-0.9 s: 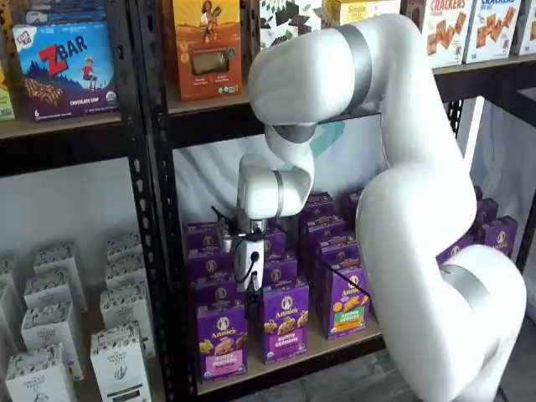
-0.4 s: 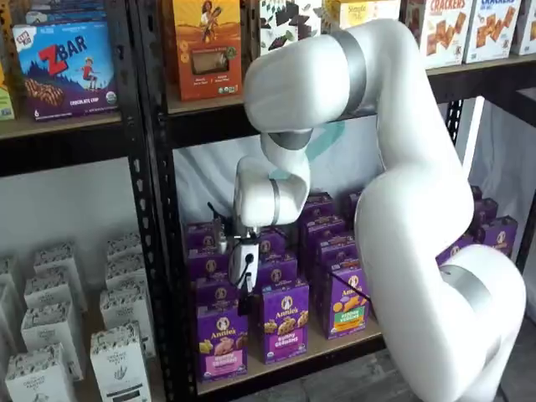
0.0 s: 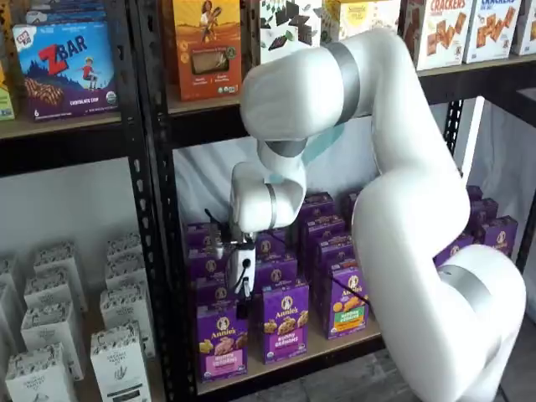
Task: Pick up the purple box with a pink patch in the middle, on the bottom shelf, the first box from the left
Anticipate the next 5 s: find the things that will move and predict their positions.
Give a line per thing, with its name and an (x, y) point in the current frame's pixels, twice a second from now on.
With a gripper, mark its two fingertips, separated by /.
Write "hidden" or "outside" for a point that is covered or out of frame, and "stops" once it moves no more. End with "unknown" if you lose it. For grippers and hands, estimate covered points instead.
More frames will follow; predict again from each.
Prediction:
robot gripper: (242, 318)/(236, 305) (240, 324)/(234, 311) (237, 333)/(231, 320) (237, 336)/(231, 322) (236, 337)/(231, 323) (237, 337)/(233, 326) (237, 336)/(233, 329) (235, 335)/(233, 329) (235, 336)/(233, 330) (237, 337)/(234, 331) (243, 336)/(241, 330)

